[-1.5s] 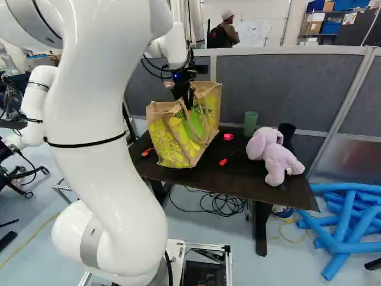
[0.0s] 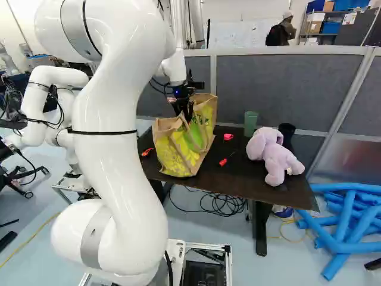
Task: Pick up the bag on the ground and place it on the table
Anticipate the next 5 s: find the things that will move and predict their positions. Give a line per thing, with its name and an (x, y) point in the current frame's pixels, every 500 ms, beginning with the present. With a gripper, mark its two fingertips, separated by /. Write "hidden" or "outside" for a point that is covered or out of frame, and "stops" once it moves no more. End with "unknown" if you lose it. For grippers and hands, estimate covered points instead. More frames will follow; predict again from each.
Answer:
yellow-green tote bag: (185, 139) (184, 139) (184, 140) (184, 141) (184, 141) (184, 141) (184, 141) (185, 139) (188, 134) (190, 129) (191, 125)
black gripper with orange fingertips: (185, 124)/(189, 124) (181, 122)/(192, 123) (177, 121)/(195, 122) (173, 118)/(198, 120) (171, 113)/(196, 114) (170, 110)/(196, 108) stops

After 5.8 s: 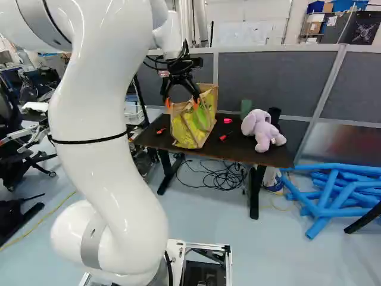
black gripper with orange fingertips: (168, 108)/(195, 108) (168, 108)/(195, 108) (168, 108)/(195, 108) (168, 108)/(196, 108) (168, 109)/(196, 110) (169, 112)/(196, 112) (169, 115)/(196, 115) (169, 119)/(196, 118) (168, 122)/(196, 122) (167, 125)/(195, 126) (166, 128)/(194, 130)

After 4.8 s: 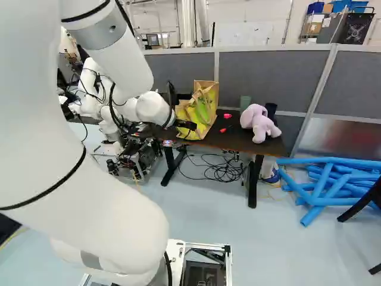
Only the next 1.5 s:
black gripper with orange fingertips: (166, 126)/(195, 128) (165, 129)/(193, 132) (163, 133)/(191, 135) (161, 135)/(190, 138)

